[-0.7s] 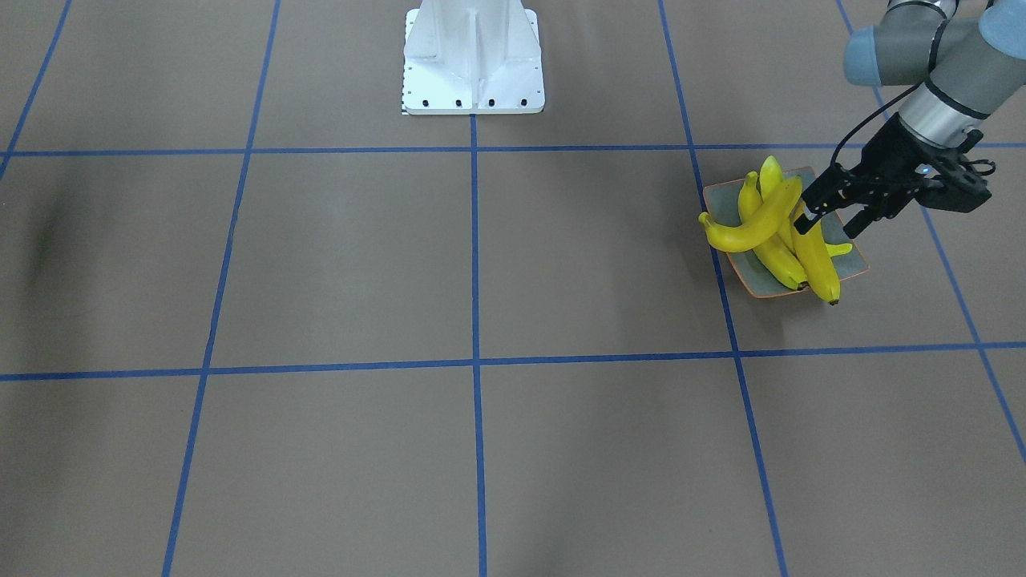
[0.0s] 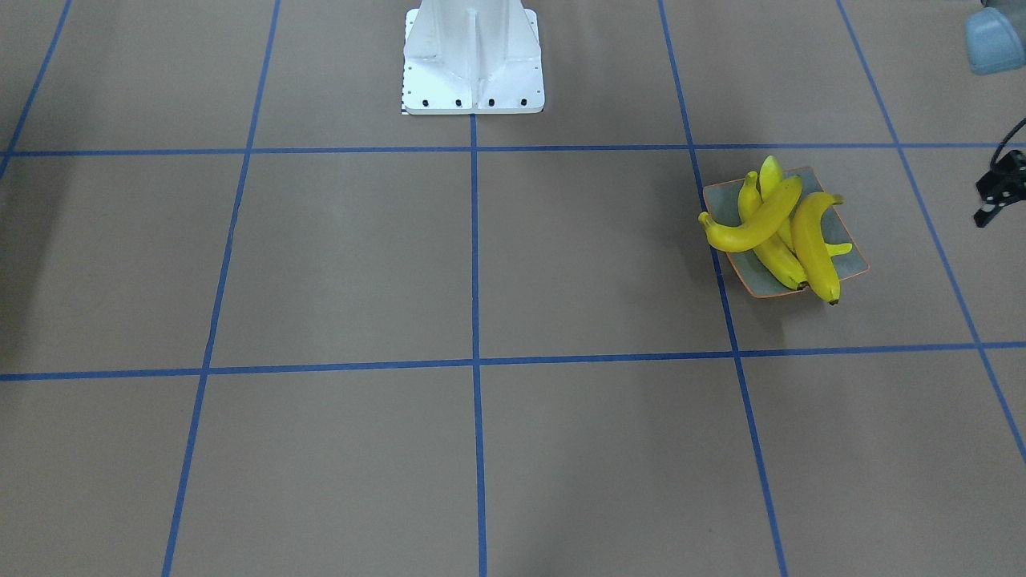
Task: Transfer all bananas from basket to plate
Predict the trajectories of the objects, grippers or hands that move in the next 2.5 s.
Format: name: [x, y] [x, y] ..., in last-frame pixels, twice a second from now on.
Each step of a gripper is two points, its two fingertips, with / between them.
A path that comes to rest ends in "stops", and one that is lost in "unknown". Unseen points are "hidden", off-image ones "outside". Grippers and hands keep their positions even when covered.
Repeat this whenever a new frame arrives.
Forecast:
robot's left gripper: outside/[975, 226] outside outside outside outside outside

